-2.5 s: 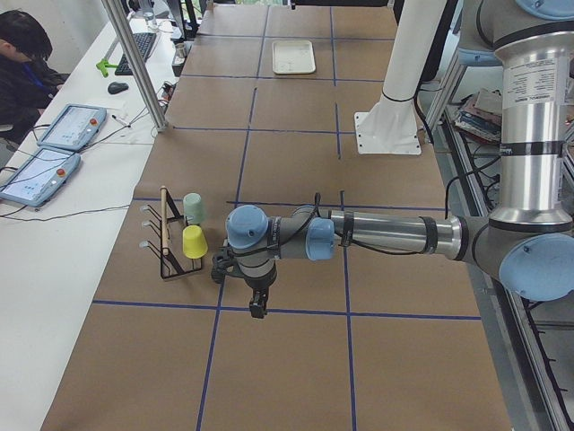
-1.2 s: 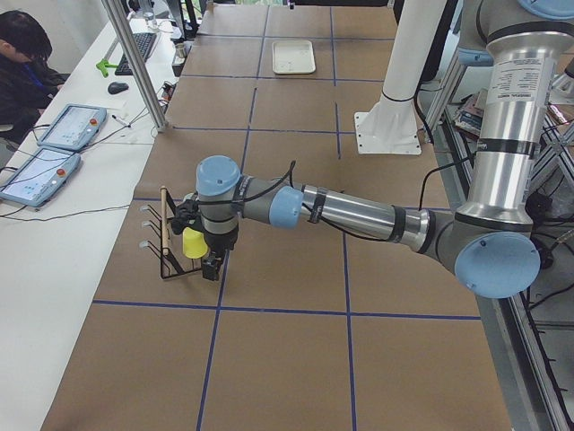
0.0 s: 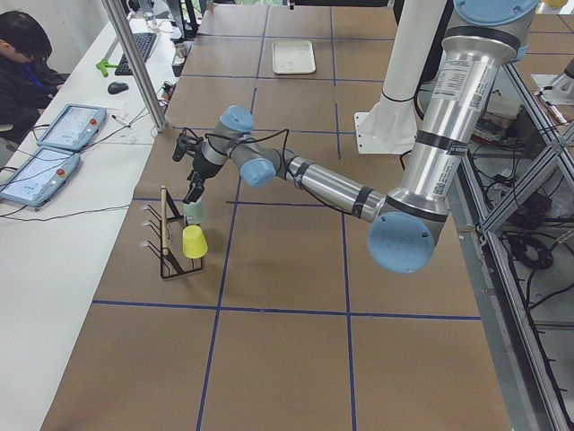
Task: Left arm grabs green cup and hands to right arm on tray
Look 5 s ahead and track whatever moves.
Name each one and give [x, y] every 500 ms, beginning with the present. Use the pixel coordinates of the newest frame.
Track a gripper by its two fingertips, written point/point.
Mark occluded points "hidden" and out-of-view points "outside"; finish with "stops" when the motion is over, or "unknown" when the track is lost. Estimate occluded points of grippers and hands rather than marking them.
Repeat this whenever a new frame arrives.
pale green cup: [194, 208] [194, 208] [194, 208] [194, 208] [193, 208] [193, 208] [193, 207] [191, 203] [193, 192] [195, 180] [202, 165]
robot's left gripper: [187, 204]/[191, 183] [185, 202]/[186, 183] [186, 209]/[188, 190] [188, 214]/[190, 195] [191, 214]/[193, 195] [192, 214]/[194, 196] [191, 212]/[193, 199] [189, 208]/[192, 195] [191, 202]/[194, 189] [189, 187]/[193, 173] [198, 173]/[199, 158]

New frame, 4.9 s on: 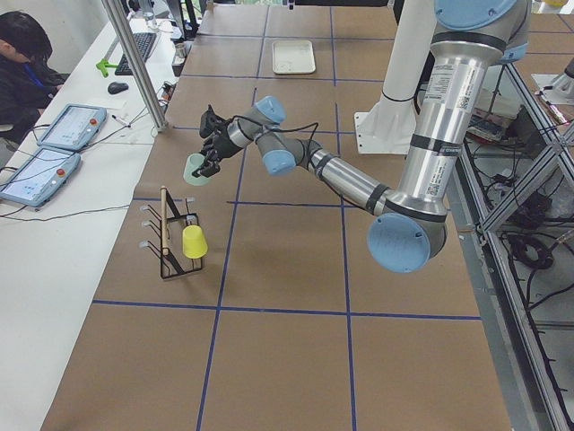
pale green cup: [197, 170] [223, 143] [249, 117] [266, 106] [282, 96] [288, 89] [289, 85] [291, 82] [293, 79] [295, 77] [297, 75]
robot's left gripper: [195, 175]/[197, 160] [224, 153]/[223, 137] [252, 125]/[250, 109] [272, 109]/[269, 92] [287, 106]/[285, 90] [291, 98]/[288, 82] [291, 93]/[287, 78] [291, 92]/[288, 76] [293, 88]/[289, 73] [297, 84]/[293, 69] [299, 84]/[294, 69]
robot's right gripper: [292, 12]/[291, 6] [283, 14]/[283, 9] [276, 19]/[275, 18] [271, 24]/[272, 29] [278, 28]/[278, 40] [296, 39]/[295, 55] [304, 48]/[303, 66] [299, 52]/[300, 71] stops

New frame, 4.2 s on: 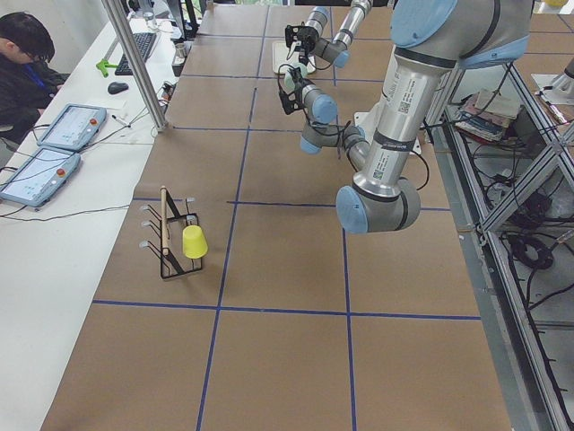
robot's right gripper: [297, 52]/[298, 72] [297, 51]/[298, 71] [296, 50]/[297, 70] [296, 50]/[297, 71] [296, 53]/[297, 71] [296, 60]/[297, 68] [298, 62]/[299, 69] [300, 63]/[300, 70] stops

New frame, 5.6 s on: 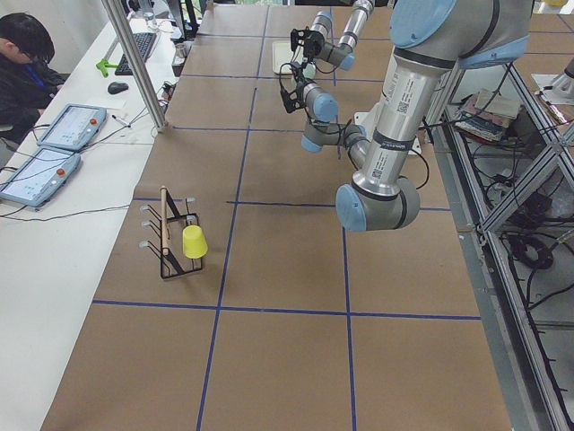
pale green cup: [305, 72] [300, 76] [296, 80] [290, 83] [272, 74] [268, 56] [266, 42] [270, 32] [282, 29] [285, 40] [289, 50]
robot's left gripper: [298, 89]/[292, 68] [290, 93]/[284, 71] [264, 108]/[257, 87] [222, 130]/[211, 107] [210, 176]/[206, 152] [212, 224]/[219, 205] [207, 265]/[222, 246] [233, 278]/[243, 250] [250, 283]/[258, 254] stops
robot's right gripper: [303, 68]/[303, 69] [304, 67]/[304, 68] [302, 72]/[302, 73] [290, 77]/[290, 77] [272, 72]/[272, 73] [268, 58]/[268, 58] [266, 43]/[266, 43] [272, 31]/[272, 31] [282, 34]/[281, 34] [285, 46]/[285, 46] [292, 53]/[292, 52]

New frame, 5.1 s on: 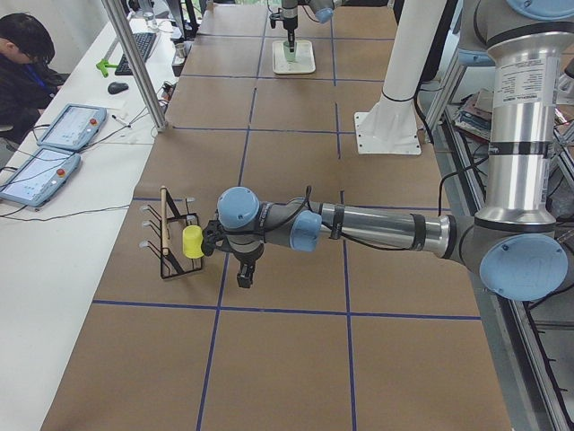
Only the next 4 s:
robot's left gripper: [249, 282]/[257, 252] [250, 281]/[257, 252] [250, 284]/[257, 254] [256, 293]/[262, 263] [262, 303]/[267, 272] [261, 308]/[265, 276] [268, 313]/[272, 281] stops
robot's right gripper: [293, 54]/[292, 52] [292, 52]/[292, 45] [292, 36]/[289, 26] [301, 14]/[298, 5] [310, 9]/[307, 1] stops

